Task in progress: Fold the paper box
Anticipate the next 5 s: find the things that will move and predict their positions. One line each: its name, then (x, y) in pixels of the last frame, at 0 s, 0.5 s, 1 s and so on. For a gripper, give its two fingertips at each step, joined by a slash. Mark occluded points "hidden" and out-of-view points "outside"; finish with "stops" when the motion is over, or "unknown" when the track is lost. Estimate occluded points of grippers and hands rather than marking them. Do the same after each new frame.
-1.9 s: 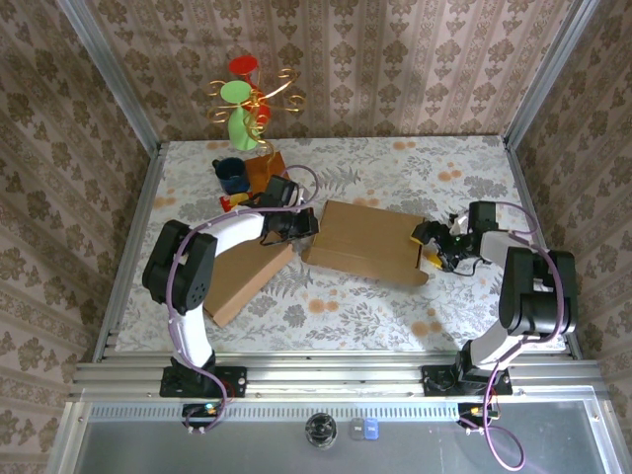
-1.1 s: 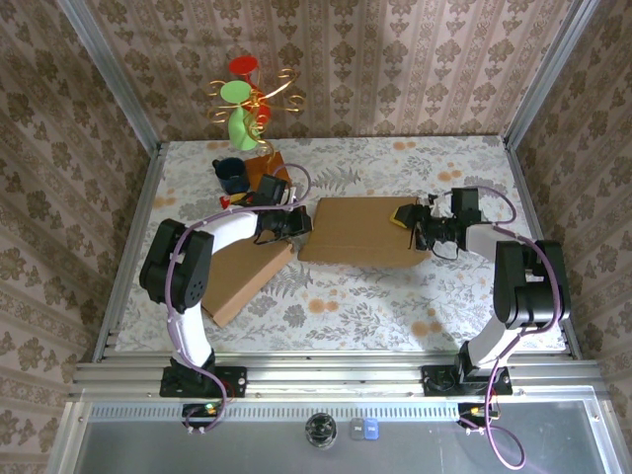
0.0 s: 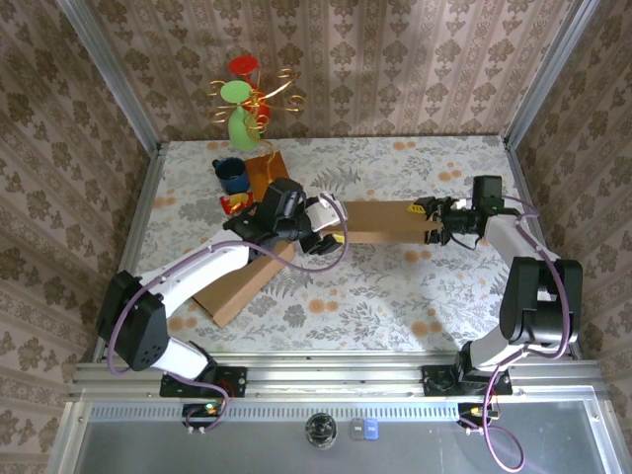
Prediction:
brown cardboard box: (382, 222) (380, 228) (380, 240) (380, 242) (383, 239) (386, 224) (386, 213) (387, 216) (388, 219) (387, 222) (381, 229)
robot's left gripper: (332, 213)/(341, 237) (335, 219)/(338, 246) (334, 220)/(336, 246) (337, 219)/(337, 245) (339, 215)/(339, 240) (344, 206)/(345, 227) (348, 206)/(352, 223) (353, 209)/(358, 224) (353, 216)/(358, 229) stops
robot's right gripper: (408, 210)/(410, 228) (409, 219)/(410, 238) (409, 232)/(408, 251) (405, 240)/(402, 259) (407, 236)/(404, 256) (425, 219)/(418, 243) (463, 197)/(455, 225) (434, 189)/(439, 216) (392, 203)/(399, 224) (388, 211)/(395, 229) (389, 209)/(398, 228)

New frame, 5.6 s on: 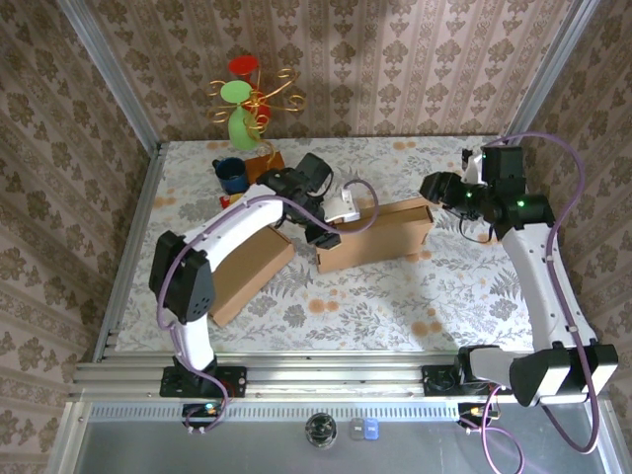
brown cardboard box: (374, 236) (355, 245) (354, 244) (353, 243) (353, 243) (353, 243) (354, 243) stops
robot's left gripper: (334, 231)/(337, 242) (314, 239)/(316, 251) (313, 238)/(316, 251) (312, 238)/(315, 250) (312, 237)/(314, 250) (312, 238)/(315, 250) (314, 237)/(316, 249) stops
robot's right gripper: (423, 187)/(439, 196) (414, 210)/(431, 211) (409, 214)/(422, 214) (411, 208)/(430, 204) (405, 212)/(416, 209) (408, 211)/(414, 210) (413, 213)/(416, 213) (415, 213)/(416, 213) stops

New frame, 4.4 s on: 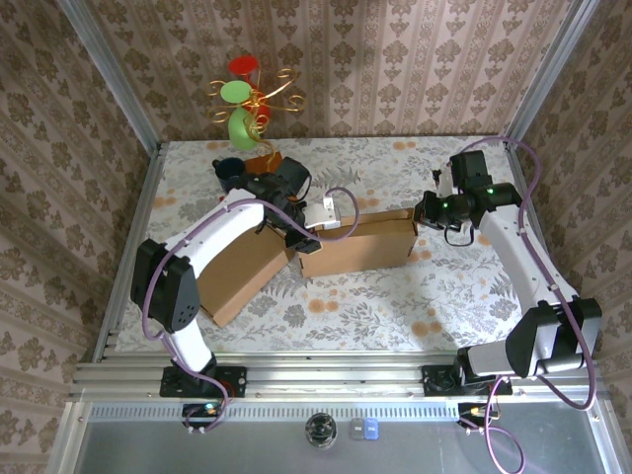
robot's left gripper: (316, 237)/(318, 246) (318, 236)/(319, 246) (320, 233)/(322, 243) (319, 227)/(322, 241) (314, 218)/(323, 236) (306, 212)/(318, 232) (307, 209)/(322, 231) (283, 204)/(300, 223) (288, 201)/(302, 218) (295, 204)/(304, 215) (304, 211)/(306, 215)

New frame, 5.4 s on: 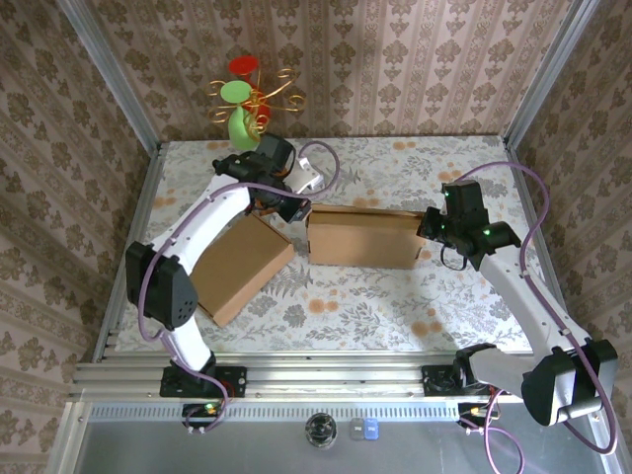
robot's left gripper: (306, 213)/(307, 213) (308, 213)/(309, 213) (309, 213)/(309, 213) (309, 213)/(310, 213) (310, 219)/(311, 219) (312, 222)/(313, 222) (312, 222)/(312, 222) (311, 222)/(312, 223) (302, 231)/(312, 232) (299, 231)/(311, 223) (307, 229)/(316, 223)
robot's right gripper: (426, 221)/(427, 222) (424, 221)/(425, 222) (424, 221)/(425, 221) (424, 221)/(424, 221) (425, 225)/(425, 225) (410, 228)/(435, 240) (425, 214)/(431, 245) (422, 224)/(421, 247) (422, 232)/(422, 246) stops

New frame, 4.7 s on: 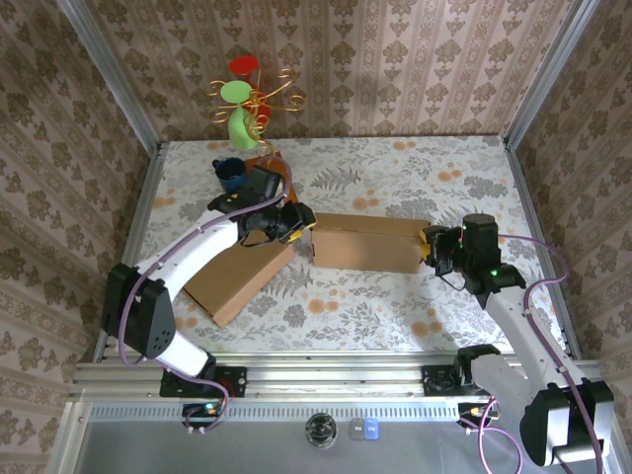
brown cardboard box: (369, 243) (371, 243) (373, 244) (377, 246) stops
robot's left gripper: (303, 231)/(314, 223) (310, 229)/(316, 224) (314, 235)/(318, 233) (322, 241)/(325, 240) (325, 243)/(327, 243) (328, 249)/(330, 249) (322, 269)/(326, 269) (281, 241)/(308, 235) (170, 243)/(206, 227) (178, 239)/(213, 233) (182, 229)/(216, 225)
robot's right gripper: (421, 234)/(421, 245) (421, 235)/(421, 243) (422, 231)/(423, 262) (420, 229)/(419, 261) (421, 233)/(418, 255) (424, 238)/(422, 255) (426, 257)/(426, 283) (437, 220)/(456, 248) (454, 243)/(489, 257) (433, 228)/(468, 234) (429, 221)/(462, 225)

